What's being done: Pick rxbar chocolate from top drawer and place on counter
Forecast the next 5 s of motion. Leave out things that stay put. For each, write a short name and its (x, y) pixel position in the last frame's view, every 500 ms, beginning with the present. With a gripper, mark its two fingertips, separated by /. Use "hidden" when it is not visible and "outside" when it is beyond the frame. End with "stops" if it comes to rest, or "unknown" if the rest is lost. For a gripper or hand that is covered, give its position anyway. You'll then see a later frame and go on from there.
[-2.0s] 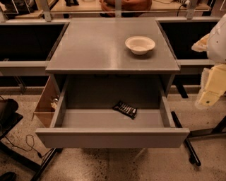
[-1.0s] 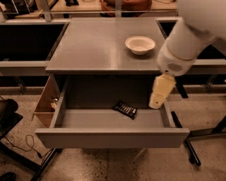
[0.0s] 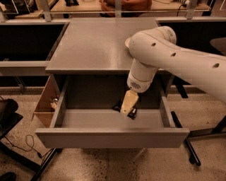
black rxbar chocolate bar: (125, 110) (125, 110) (125, 110) (125, 110) (125, 110) (125, 110) (125, 111) (126, 111) (127, 110) (128, 109) (120, 97)
robot gripper with yellow fingers: (123, 115)/(137, 84) (120, 116)/(134, 88) (118, 118)/(131, 92) (114, 119)/(128, 94) (111, 120)/(126, 97) (112, 122)/(125, 102) (113, 118)/(122, 104) (117, 112)/(120, 107) (118, 110)/(120, 106) (118, 109)/(120, 105) (111, 99)/(113, 95)

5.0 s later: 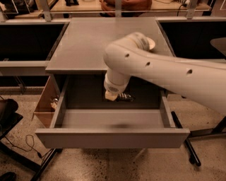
black rxbar chocolate bar: (120, 97) (107, 60) (92, 24) (87, 10) (87, 9) hidden (69, 5) (73, 23) (78, 40) (77, 43) (77, 47)
robot gripper with yellow fingers: (111, 99)/(113, 95) (95, 63)/(98, 58) (78, 30)/(80, 24) (72, 16)/(75, 10) (73, 16)/(76, 9) outside (61, 6)/(62, 2) (66, 24)/(66, 20) (71, 42)/(70, 38) (72, 48)/(68, 32) (72, 53)/(66, 26)

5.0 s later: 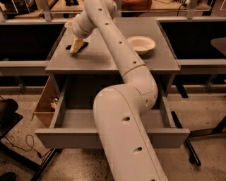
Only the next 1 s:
robot gripper with yellow fingers: (72, 53)/(66, 26) (75, 54)/(66, 15) (76, 46)/(66, 4)

